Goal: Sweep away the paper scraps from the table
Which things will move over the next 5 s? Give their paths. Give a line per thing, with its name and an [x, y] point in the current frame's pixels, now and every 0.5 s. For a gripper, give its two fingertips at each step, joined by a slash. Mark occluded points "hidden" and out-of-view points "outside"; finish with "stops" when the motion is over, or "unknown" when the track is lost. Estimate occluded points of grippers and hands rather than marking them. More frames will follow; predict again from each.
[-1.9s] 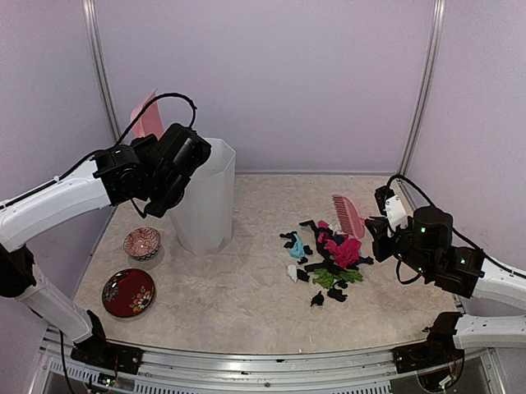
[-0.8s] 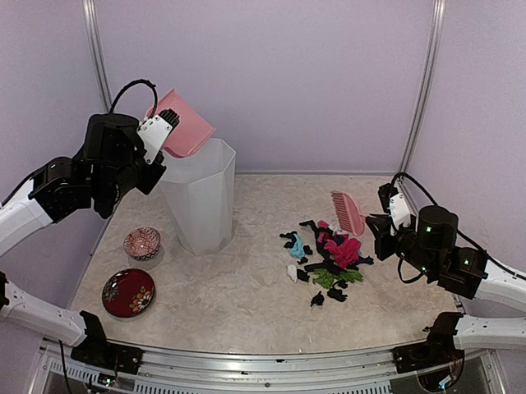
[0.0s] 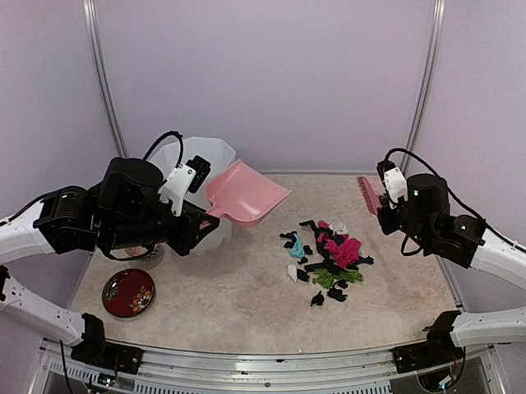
pink dustpan: [243, 195] [258, 257] [271, 300] [283, 304] [290, 292] [289, 284] [287, 278] [283, 264] [276, 233] [247, 173] [222, 147]
pink hand brush: [372, 197] [362, 213] [353, 226] [337, 240] [318, 256] [319, 252] [334, 233] [345, 224] [348, 225] [345, 224] [343, 222]
large magenta paper scrap: [344, 251] [344, 251] [343, 251] [333, 256] [313, 275] [297, 282] [294, 278] [290, 264] [285, 232] [253, 168] [221, 138]
magenta paper strip: [333, 245] [333, 245] [333, 245] [324, 252] [314, 279] [303, 291] [300, 287] [302, 276] [302, 267] stops
small magenta paper scrap: [323, 230] [323, 230] [323, 230] [310, 234] [288, 242] [268, 245] [264, 245] [260, 247] [260, 253] stops
light blue paper scrap: [297, 247] [297, 247] [297, 247] [289, 248] [270, 250] hidden hidden hidden [269, 249] stops
turquoise paper scrap: hidden hidden hidden hidden [315, 274] [312, 274] [317, 266] [322, 264] stops
white paper scrap: [339, 227] [339, 227] [338, 227] [323, 234] [294, 249] [291, 250] [309, 240] [321, 239] stops
long black paper strip: [314, 230] [314, 230] [314, 230] [301, 233] [275, 242] hidden hidden hidden [241, 265] stops
robot's left gripper: [210, 217]/[217, 222] [230, 283]/[236, 288] [241, 315]/[247, 320] [256, 318]/[261, 322] [263, 301]/[269, 305] [264, 296]/[270, 300] [261, 298]/[267, 301] [257, 279]/[264, 283] [251, 249]/[259, 253] [224, 192]/[233, 194] [194, 164]/[200, 162]
robot's right gripper: [381, 198]/[383, 197] [372, 213]/[374, 212] [358, 224]/[360, 223] [342, 235]/[343, 234] [322, 250]/[323, 249] [320, 252]/[321, 251] [340, 230]/[341, 228] [354, 222]/[356, 221] [359, 220]/[360, 219] [356, 221]/[358, 220] [353, 219]/[355, 218]

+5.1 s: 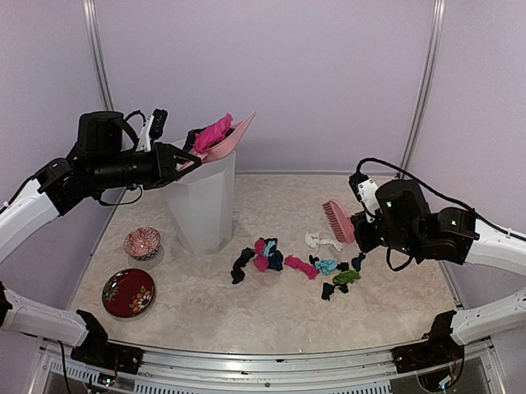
pink dustpan: [216, 144] [202, 130] [188, 116] [191, 113] [202, 117] [206, 135] [204, 160] [200, 156] [206, 165] [229, 189] [256, 230]
pink hand brush: [342, 222] [340, 222] [339, 224] [338, 224] [335, 224] [324, 221] [280, 222] [245, 262] [244, 258] [293, 245] [328, 229]
large magenta paper scrap: [213, 134] [191, 151] [173, 172] hidden hidden hidden hidden hidden hidden hidden hidden
magenta paper strip: [302, 266] [302, 266] [302, 266] [302, 266] [302, 266] [302, 266] [302, 266] [302, 266] [302, 266] [312, 268] [327, 268]
small magenta paper scrap: [261, 255] [261, 255] [261, 255] [261, 255] [261, 255] [261, 255] [261, 255] [261, 255] [262, 256] [290, 261] [308, 258]
turquoise paper scrap: [325, 266] [325, 266] [325, 266] [325, 266] [325, 266] [325, 266] [325, 266] [325, 266] [325, 266] [326, 266] [339, 265]
long black paper strip: [241, 265] [241, 265] [241, 265] [241, 265] [241, 265] [241, 265] [241, 265] hidden hidden [282, 259] [299, 254]
robot's left gripper: [195, 165]/[199, 162] [185, 163]/[185, 156] [176, 150]/[173, 142] [173, 143]/[169, 136] [190, 142]/[189, 135] [183, 160]/[187, 157] [176, 184]/[183, 186] [171, 181]/[177, 183] [175, 190]/[181, 193] [196, 210]/[202, 214] [224, 248]/[230, 253]
robot's right gripper: [353, 219]/[355, 218] [352, 219]/[354, 218] [350, 221]/[352, 220] [349, 222]/[351, 221] [347, 223]/[348, 222] [339, 217]/[341, 216] [303, 217]/[304, 217] [263, 252]/[265, 252] [263, 247]/[264, 247] [313, 237]/[315, 238] [347, 223]/[349, 223]

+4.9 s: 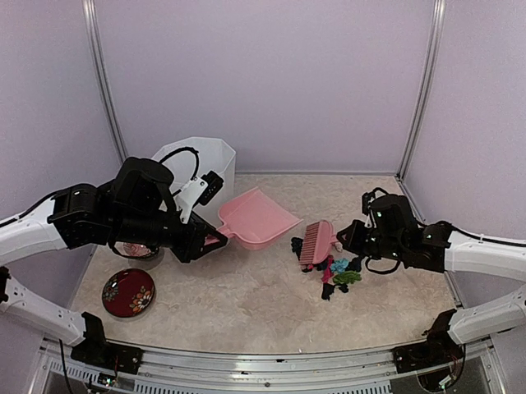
pink dustpan: [255, 219] [260, 264] [265, 289] [284, 279] [288, 275] [288, 281] [292, 295] [301, 298] [302, 297] [296, 283] [289, 260]
pink hand brush: [320, 242] [356, 187] [342, 235] [323, 242] [305, 258] [335, 220] [363, 252] [337, 261] [319, 264] [333, 243] [350, 226]
green paper scrap: [346, 277] [346, 277] [346, 277] [346, 277] [346, 277] [347, 277] [348, 277] [338, 279] [320, 287] [323, 270] [317, 270]
magenta paper strip: [327, 268] [327, 268] [327, 268] [327, 268] [322, 275] [321, 276] [324, 282] [330, 288] [324, 298] [322, 292] [322, 294]
small magenta paper scrap: [309, 259] [307, 254] [307, 254] [307, 254] [290, 275] [291, 283] [297, 296] [305, 299] [302, 302] [296, 284] [289, 263]
light blue paper scrap: hidden [314, 248] [314, 248] [312, 249] [290, 270] [288, 274] [292, 285] [300, 288] [296, 289] [291, 269] [284, 247]
turquoise paper scrap: [339, 265] [339, 265] [339, 265] [339, 265] [339, 265] [339, 265] [339, 265] [324, 268] [308, 277] [301, 258] [292, 234]
white paper scrap: [324, 241] [324, 241] [324, 241] [315, 240] [294, 263] [293, 268] [297, 277] [307, 283] [299, 286] [293, 267] [285, 244]
black paper scrap: [328, 291] [328, 291] [328, 291] [328, 291] [328, 293] [328, 293] [332, 297] [344, 303] [347, 307] stops
long black paper strip: [299, 254] [298, 254] [298, 254] [298, 254] [283, 273] [287, 288] [289, 301] [297, 303] [294, 301] [287, 285] [279, 266]
robot's left gripper: [219, 236]/[225, 241] [229, 274]/[235, 279] [238, 296]/[244, 301] [258, 288]/[264, 293] [265, 282]/[271, 286] [264, 292]/[270, 297] [267, 303]/[273, 308] [276, 304]/[281, 309] [277, 303]/[283, 308] [268, 295]/[274, 300] [261, 274]/[267, 279]
robot's right gripper: [340, 235]/[341, 236] [373, 189]/[374, 188] [343, 217]/[345, 215] [326, 235]/[327, 234] [304, 253]/[305, 251] [349, 214]/[350, 213] [363, 239]/[365, 237] [341, 253]/[343, 252] [326, 256]/[328, 255] [345, 235]/[347, 234] [365, 218]/[366, 217]

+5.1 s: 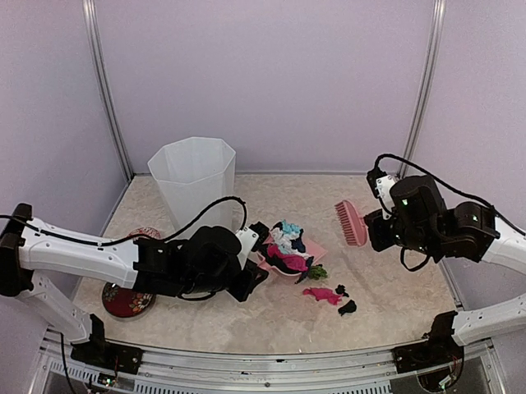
pink dustpan: [287, 254] [279, 210] [229, 158] [209, 135] [200, 134] [197, 127] [196, 120] [197, 109] [241, 144] [265, 224] [264, 265]
pink hand brush: [353, 222] [351, 227] [346, 227] [345, 227] [345, 227] [345, 227] [344, 227] [337, 228] [346, 220] [364, 223] [368, 253]
small magenta paper scrap: [288, 259] [281, 213] [227, 152] [200, 130] [182, 123] hidden hidden hidden hidden hidden hidden
light blue paper scrap: [283, 241] [275, 196] [221, 142] hidden hidden hidden hidden hidden hidden hidden hidden
turquoise paper scrap: [290, 228] [283, 183] [228, 133] [205, 115] hidden hidden hidden hidden hidden hidden hidden
white paper scrap: [283, 239] [275, 194] [220, 142] [197, 124] [178, 135] hidden hidden hidden hidden hidden hidden
long black paper strip: [277, 262] [270, 217] [220, 159] [199, 136] [185, 135] hidden hidden hidden hidden hidden hidden
robot's left gripper: [259, 270]/[265, 275] [250, 228]/[257, 233] [204, 171]/[211, 172] [187, 157]/[191, 154] [179, 160]/[179, 154] [175, 148]/[173, 141] [178, 149]/[176, 142] [175, 139]/[174, 133] [205, 161]/[208, 159] [227, 239]/[233, 243] [231, 279]/[237, 284]
robot's right gripper: [367, 219]/[369, 218] [364, 223]/[366, 223] [359, 224]/[361, 224] [358, 224]/[360, 223] [360, 224]/[362, 223] [360, 224]/[361, 224] [359, 224]/[361, 224] [355, 225]/[357, 224] [359, 218]/[361, 217] [377, 217]/[378, 216] [379, 239]/[381, 238]

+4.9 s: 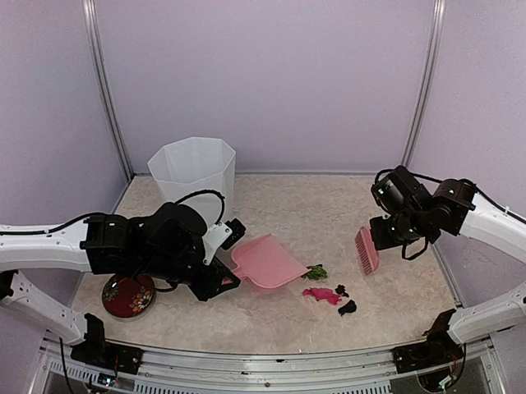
pink dustpan: [265, 263] [261, 270] [262, 280] [264, 300] [261, 307] [256, 310] [265, 310] [273, 307] [271, 302] [271, 273] [269, 206]
pink hand brush: [368, 249] [365, 275] [356, 287] [329, 274] [325, 262] [324, 257] [307, 267] [289, 280] [291, 272] [323, 234] [345, 230]
green paper scrap: [313, 272] [313, 272] [313, 272] [308, 270] [300, 269] [300, 269] [292, 278] [272, 294] [267, 294] [265, 268] [259, 208]
magenta paper strip: [322, 295] [322, 295] [320, 294] [304, 293] [292, 293] [292, 293] [291, 294] [276, 312] [272, 310] [273, 285] [274, 218]
black paper scrap: [348, 308] [348, 308] [343, 308] [320, 300] [311, 293] [311, 293] [311, 293] [297, 308] [291, 305] [292, 274] [291, 206]
robot's left gripper: [232, 277]/[237, 283] [228, 283]/[233, 289] [231, 293]/[236, 299] [232, 311]/[237, 317] [229, 315]/[235, 321] [224, 317]/[230, 322] [235, 318]/[241, 324] [244, 314]/[250, 320] [243, 314]/[248, 319] [242, 294]/[249, 299] [244, 234]/[251, 237]
robot's right gripper: [377, 235]/[379, 235] [381, 265]/[383, 265] [353, 268]/[355, 268] [330, 250]/[331, 250] [335, 238]/[336, 237] [333, 233]/[334, 232] [306, 256]/[307, 254] [291, 268]/[292, 266] [297, 255]/[298, 254] [329, 220]/[331, 219] [360, 218]/[362, 217]

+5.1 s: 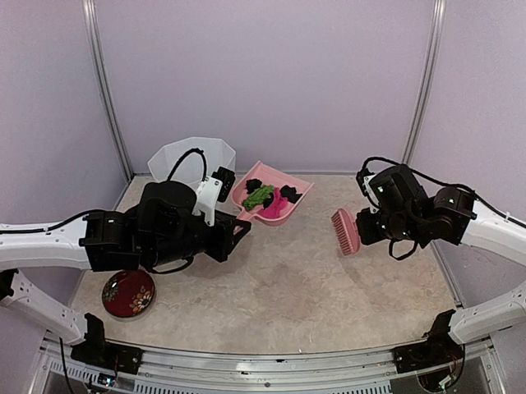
pink dustpan: [269, 194] [220, 134] [206, 133] [193, 134] [188, 123] [185, 115] [191, 112] [214, 117] [250, 176] [275, 232] [289, 245]
pink hand brush: [348, 231] [338, 238] [335, 240] [334, 243] [334, 244] [334, 244] [333, 239] [335, 222] [352, 207] [364, 210] [362, 209]
green paper scrap: [258, 197] [210, 137] hidden hidden hidden hidden hidden hidden hidden hidden hidden
magenta paper strip: [274, 205] [224, 136] [198, 131] hidden hidden hidden hidden hidden hidden hidden hidden
black paper scrap: [290, 194] [237, 125] [214, 119] hidden hidden hidden hidden hidden hidden hidden hidden
robot's left gripper: [240, 222]/[248, 225] [198, 158]/[204, 158] [184, 154]/[188, 151] [176, 164]/[175, 158] [171, 155]/[168, 148] [165, 146]/[161, 139] [167, 144]/[163, 137] [184, 150]/[184, 147] [220, 204]/[225, 206] [249, 253]/[256, 256] [276, 262]/[283, 265]
robot's right gripper: [359, 222]/[361, 221] [349, 229]/[351, 229] [346, 229]/[347, 229] [345, 233]/[347, 232] [345, 235]/[347, 234] [346, 233]/[348, 233] [345, 232]/[347, 231] [349, 216]/[350, 216] [368, 204]/[370, 204] [377, 209]/[379, 208] [375, 206]/[377, 206]

